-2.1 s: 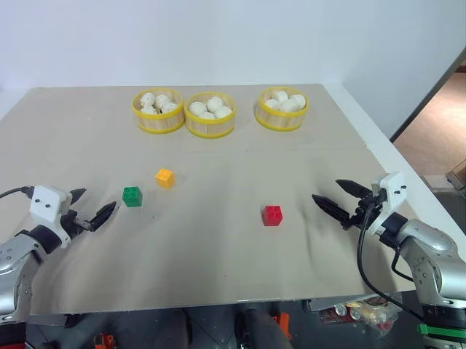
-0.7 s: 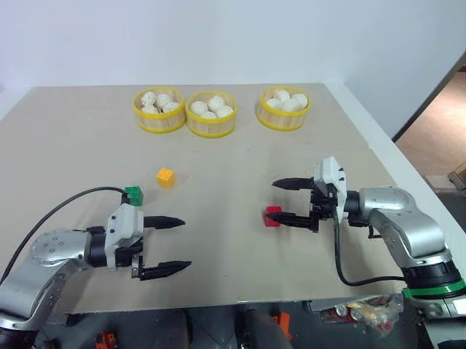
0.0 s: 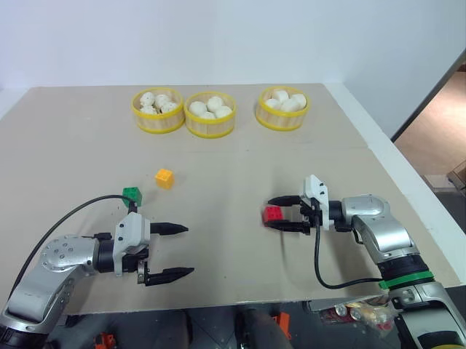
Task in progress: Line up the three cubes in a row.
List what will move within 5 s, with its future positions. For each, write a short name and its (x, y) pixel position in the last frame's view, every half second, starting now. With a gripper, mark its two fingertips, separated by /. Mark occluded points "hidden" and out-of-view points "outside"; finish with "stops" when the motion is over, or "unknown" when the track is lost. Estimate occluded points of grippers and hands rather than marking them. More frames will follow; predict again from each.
red cube: (272, 216) (264, 211) (253, 209) (247, 208) stops
green cube: (132, 196) (131, 197) (129, 197) (128, 197) (128, 197) (128, 197) (128, 196) (126, 193) (125, 196) (159, 205) (191, 210)
left gripper: (189, 229)/(194, 269) (187, 229)/(194, 267) (185, 229)/(194, 267) (183, 226)/(193, 262) (151, 203)/(171, 227) (108, 186)/(140, 190) (108, 194)/(138, 193) (114, 200)/(135, 198) (117, 202)/(133, 204) (151, 206)/(162, 216) (183, 207)/(189, 221)
right gripper: (267, 202)/(264, 224) (259, 203)/(256, 220) (248, 200)/(246, 218) (240, 196)/(238, 217) (241, 179)/(241, 209) (252, 164)/(247, 195) (254, 164)/(249, 195) (252, 167)/(249, 198) (252, 169)/(249, 201) (251, 170)/(249, 203) (253, 172)/(251, 205)

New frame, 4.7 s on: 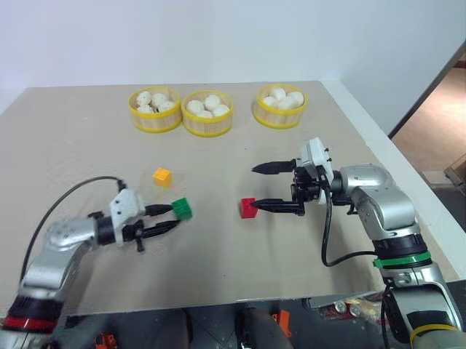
green cube: (182, 209) (196, 210) (211, 211) (216, 211) stops
yellow cube: (162, 178) (162, 178) (162, 178) (162, 178) (162, 178) (162, 178) (162, 178) (162, 178) (162, 181) (166, 197) (172, 210)
left gripper: (173, 207)/(181, 221) (189, 207)/(194, 221) (204, 206)/(208, 220) (209, 202)/(212, 222) (206, 195)/(209, 224) (193, 189)/(200, 219) (169, 174)/(185, 197) (151, 164)/(175, 176) (158, 175)/(181, 184) (164, 191)/(180, 204) (172, 203)/(182, 220)
right gripper: (251, 170)/(250, 204) (254, 173)/(252, 207) (256, 175)/(254, 210) (257, 176)/(255, 211) (258, 176)/(255, 210) (258, 177)/(255, 211) (258, 178)/(256, 212) (257, 177)/(255, 211) (255, 165)/(250, 197) (257, 164)/(251, 195) (259, 163)/(252, 194)

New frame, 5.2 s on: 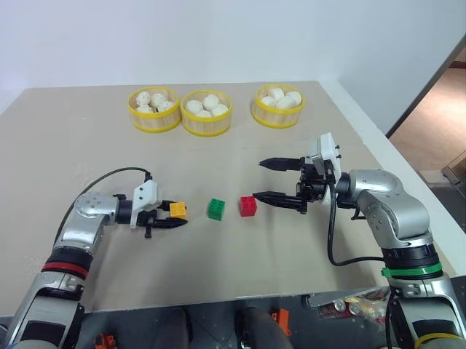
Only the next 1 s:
left gripper: (178, 204)/(188, 221) (182, 204)/(191, 221) (193, 201)/(194, 231)

